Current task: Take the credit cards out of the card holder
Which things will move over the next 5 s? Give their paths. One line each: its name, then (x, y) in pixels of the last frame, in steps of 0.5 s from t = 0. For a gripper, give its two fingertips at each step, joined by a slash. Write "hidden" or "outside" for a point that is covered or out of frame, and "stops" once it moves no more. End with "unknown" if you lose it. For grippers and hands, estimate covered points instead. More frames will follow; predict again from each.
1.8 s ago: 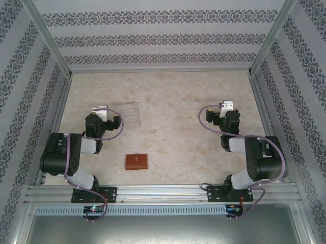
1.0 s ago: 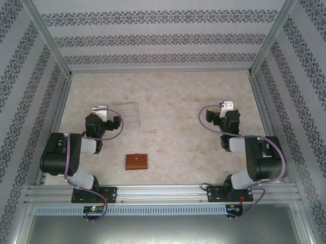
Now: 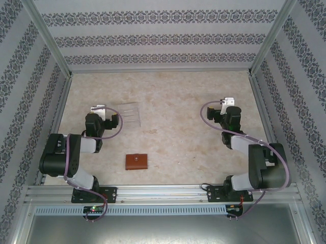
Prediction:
clear acrylic card stand: (129, 115) (129, 115) (129, 115) (129, 115) (129, 115) (132, 114) (143, 112) (154, 111) (160, 113) (162, 114) (162, 114)
robot's left gripper: (99, 112)/(116, 113) (90, 103)/(108, 100) (104, 107)/(117, 102) (116, 108)/(122, 106) (119, 109)/(122, 108) (121, 109)/(122, 109) (135, 106)/(136, 105) (146, 106)/(146, 106) (153, 107)/(153, 107) (153, 106)/(155, 106) (149, 109)/(152, 109)
robot's right gripper: (211, 107)/(229, 107) (201, 102)/(219, 101) (196, 109)/(211, 110) (194, 109)/(209, 110) (193, 110)/(209, 111) (191, 110)/(207, 111) (192, 110)/(208, 111) (193, 111)/(209, 111) (192, 113)/(209, 111) (193, 114)/(209, 112) (183, 117)/(198, 114)

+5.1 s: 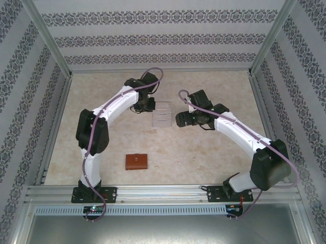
brown leather card holder: (137, 162) (137, 162) (137, 162) (137, 161) (137, 160) (149, 154) (158, 150) stops
robot's left gripper: (147, 111)/(150, 111) (126, 130)/(130, 129) (106, 126)/(111, 124) (101, 126)/(107, 124) (101, 126)/(106, 123) (100, 126)/(106, 124) (101, 128)/(107, 125) (108, 128)/(113, 125) (144, 135)/(145, 135) (155, 144)/(155, 144) (155, 144)/(155, 144)
robot's right gripper: (179, 120)/(193, 117) (153, 146)/(164, 136) (137, 166)/(139, 150) (136, 169)/(135, 152) (135, 168)/(135, 153) (143, 158)/(152, 148) (152, 148)/(167, 146) (151, 147)/(166, 145) (161, 142)/(173, 142) (160, 147)/(168, 146) (158, 148)/(164, 148)

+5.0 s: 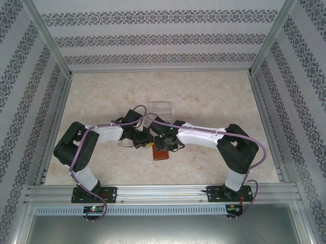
robot's left gripper: (155, 144)/(155, 144) (156, 144)/(156, 144) (156, 144)/(156, 144) (156, 144)/(156, 144) (154, 143)/(154, 143) (152, 141)/(160, 140) (153, 148)/(168, 148) (153, 150)/(169, 151) (151, 145)/(165, 146) (145, 144)/(153, 145) (145, 147)/(146, 147)
robot's right gripper: (158, 148)/(164, 148) (158, 149)/(165, 148) (160, 148)/(165, 148) (165, 146)/(167, 145) (174, 147)/(175, 147) (174, 149)/(178, 150) (176, 149)/(178, 150) (176, 149)/(178, 150) (176, 149)/(178, 150) (176, 149)/(178, 150) (179, 150)/(182, 151)

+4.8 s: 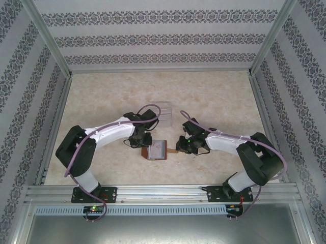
robot's left gripper: (144, 147)/(146, 147) (148, 146)/(149, 146) (150, 145)/(150, 145) (150, 145)/(151, 145) (141, 150)/(148, 150) (139, 149)/(148, 150) (138, 148)/(143, 149) (138, 148)/(140, 149) (139, 150)/(139, 150) (141, 142)/(143, 142) (153, 142)/(155, 141)
robot's right gripper: (177, 149)/(179, 150) (178, 143)/(184, 143) (168, 144)/(174, 145) (165, 147)/(170, 148) (164, 147)/(169, 148) (165, 147)/(169, 148) (163, 147)/(168, 148) (163, 147)/(168, 148) (164, 147)/(168, 148) (168, 149)/(172, 150) (168, 148)/(172, 149)

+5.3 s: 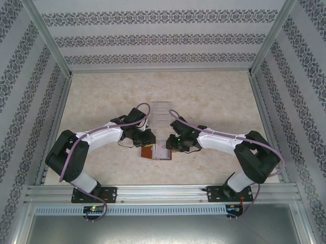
white credit card with pink print: (161, 149) (161, 149) (161, 149) (160, 149) (160, 149) (160, 149) (159, 149) (159, 149) (159, 149) (155, 149) (152, 148)
robot's left gripper: (154, 144)/(156, 144) (154, 149)/(157, 148) (155, 150)/(157, 149) (156, 150)/(157, 150) (155, 150)/(156, 150) (152, 150)/(154, 150) (151, 148)/(155, 146) (153, 149)/(156, 147) (156, 148)/(156, 147) (150, 146)/(150, 146) (148, 146)/(148, 146)

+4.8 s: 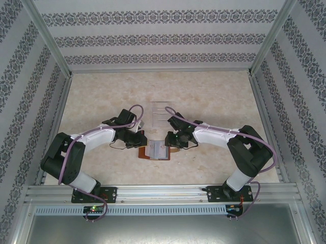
white credit card with pink print: (151, 148) (155, 148) (155, 145) (157, 145) (158, 145) (153, 138) (154, 122) (159, 112) (162, 115) (161, 120) (161, 119)
robot's left gripper: (148, 145)/(148, 145) (152, 146)/(152, 146) (152, 143)/(152, 143) (154, 143)/(154, 143) (155, 143)/(155, 143) (150, 136)/(150, 136) (153, 119)/(153, 119) (161, 107)/(161, 107) (162, 112)/(162, 112) (165, 119)/(165, 119) (165, 116)/(165, 120)
robot's right gripper: (167, 144)/(171, 145) (160, 142)/(165, 143) (164, 144)/(170, 145) (163, 140)/(170, 142) (161, 143)/(169, 145) (164, 142)/(171, 143) (178, 128)/(185, 131) (186, 125)/(193, 128) stops

